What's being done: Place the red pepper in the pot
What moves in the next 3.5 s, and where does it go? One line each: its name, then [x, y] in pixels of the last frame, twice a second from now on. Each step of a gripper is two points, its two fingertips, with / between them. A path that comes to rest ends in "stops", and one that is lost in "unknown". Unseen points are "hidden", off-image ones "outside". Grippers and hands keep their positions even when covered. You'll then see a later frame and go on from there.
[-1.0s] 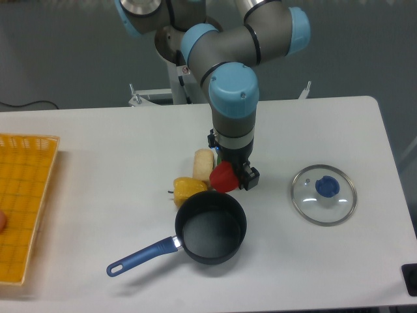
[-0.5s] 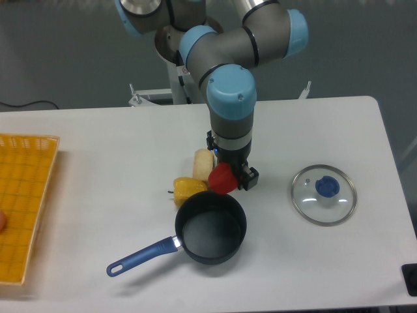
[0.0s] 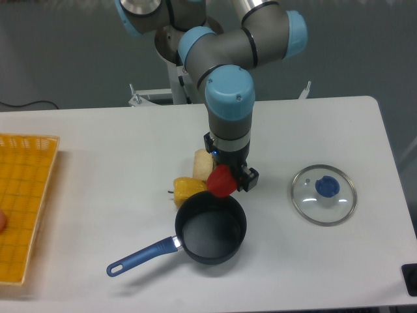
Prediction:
red pepper: [222, 181] [216, 198] [207, 218] [201, 224] [200, 226] [199, 228] stops
gripper: [239, 184]/[225, 169] [233, 199]/[215, 186] [223, 218]/[204, 208] [216, 222]/[197, 212] [216, 224]/[196, 213] [213, 226]/[194, 215] [213, 226]/[194, 215] [217, 228]/[191, 213]

